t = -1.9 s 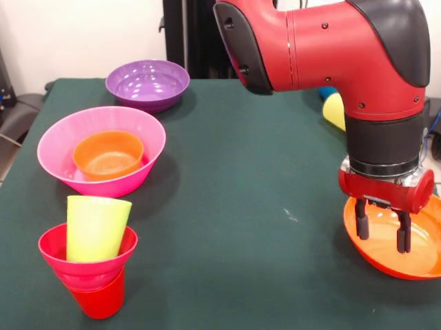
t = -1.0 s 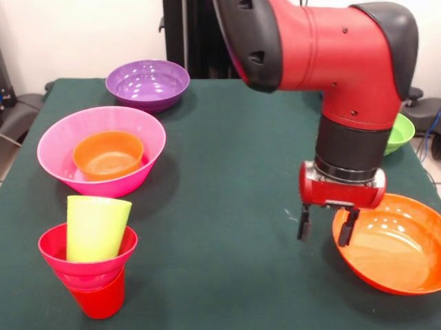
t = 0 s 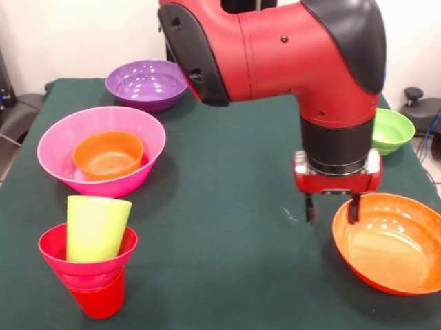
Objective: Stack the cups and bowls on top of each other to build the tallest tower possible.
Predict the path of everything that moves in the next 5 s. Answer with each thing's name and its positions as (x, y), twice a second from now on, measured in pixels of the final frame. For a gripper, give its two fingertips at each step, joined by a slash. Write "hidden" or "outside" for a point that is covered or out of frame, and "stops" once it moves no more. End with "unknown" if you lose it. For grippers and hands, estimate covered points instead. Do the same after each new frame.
large orange bowl: (396, 244) (396, 244) (396, 244) (396, 244) (396, 244) (382, 239) (370, 235) (362, 231) (368, 230) (382, 222) (390, 218)
gripper: (351, 222)/(321, 222) (402, 202)/(371, 205) (409, 200)/(379, 204) (408, 200)/(378, 204) (395, 204)/(366, 206) (363, 223)/(335, 223) (325, 239)/(297, 237) (306, 250)/(277, 247) (324, 253)/(295, 249) (356, 238)/(327, 235) (365, 228)/(336, 226)

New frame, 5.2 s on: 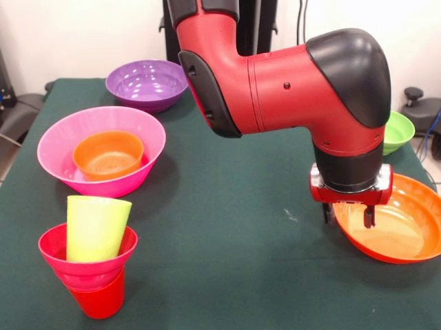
large orange bowl: (391, 217) (394, 217) (400, 220) (404, 220) (406, 215) (407, 199) (405, 190) (389, 195) (332, 188) (248, 167) (235, 143)
gripper: (366, 223)/(338, 221) (347, 217)/(339, 217) (353, 223)/(352, 223) (353, 220)/(352, 220) (358, 195)/(358, 195) (357, 171)/(357, 171) (357, 172)/(357, 172) (318, 174)/(318, 174) (222, 171)/(222, 171) (182, 137)/(182, 137) (189, 123)/(189, 123)

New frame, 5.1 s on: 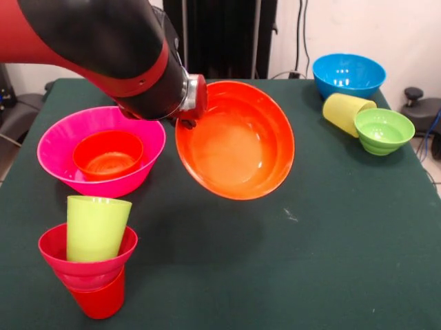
large orange bowl: (235, 140) (225, 126) (188, 122) (146, 122) (127, 122) (130, 123) (131, 123) (121, 124) (111, 130) (106, 136) (104, 137)
gripper: (188, 125)/(188, 125) (179, 114)/(179, 114) (131, 116)/(131, 116) (91, 122)/(91, 122) (75, 123)/(75, 123) (88, 132)/(88, 132) (92, 145)/(92, 145) (86, 149)/(86, 149) (77, 158)/(77, 158) (87, 154)/(67, 168) (91, 157)/(70, 171)

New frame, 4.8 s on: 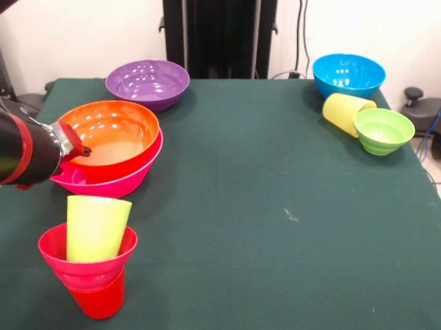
gripper: (89, 156)/(68, 169) (87, 154)/(66, 168) (67, 103)/(44, 117) (49, 86)/(23, 101) (41, 177)/(6, 193) (48, 213)/(10, 217) (94, 183)/(62, 184) (105, 176)/(74, 179) (107, 171)/(76, 173) (104, 187)/(73, 187) (93, 195)/(62, 191)

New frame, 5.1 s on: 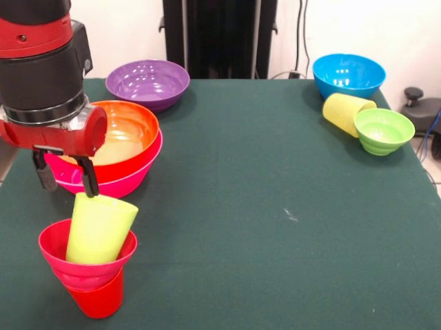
lime green cup: (98, 232) (98, 232) (93, 235) (118, 232) (244, 233) (285, 232) stops
small pink bowl: (87, 254) (87, 254) (90, 256) (118, 250) (189, 273) (191, 292) stops
red cup: (94, 287) (94, 287) (96, 289) (110, 284) (128, 284) (125, 295) (122, 303) stops
gripper: (91, 195)/(61, 190) (76, 195)/(46, 189) (57, 216)/(26, 208) (79, 217)/(50, 209) (129, 189)/(102, 184) (149, 167)/(123, 163) (151, 166)/(125, 162) (155, 198)/(128, 193) (168, 241)/(140, 234) (183, 258)/(155, 248) (171, 256)/(145, 245)

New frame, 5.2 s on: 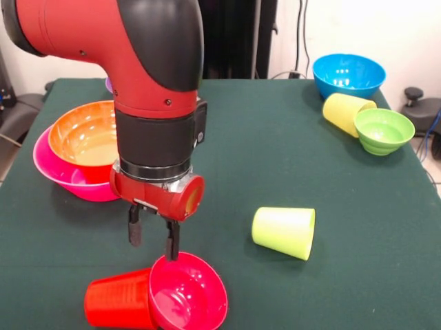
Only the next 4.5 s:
lime green cup: (285, 232) (285, 232) (285, 232) (285, 232) (286, 230) (290, 218) (293, 175) (278, 150) (253, 127) (226, 109)
small pink bowl: (188, 292) (188, 292) (190, 291) (195, 290) (217, 268) (256, 227) (304, 183) (301, 181) (270, 195) (260, 206)
red cup: (123, 300) (123, 300) (123, 299) (122, 298) (124, 290) (125, 277) (125, 267) stops
gripper: (168, 257)/(142, 245) (176, 271)/(151, 258) (179, 280)/(155, 269) (171, 277)/(171, 277) (182, 266)/(182, 266) (239, 210)/(239, 210) (284, 168)/(284, 168) (276, 170)/(276, 170) (279, 179)/(259, 166) (279, 179)/(259, 166)

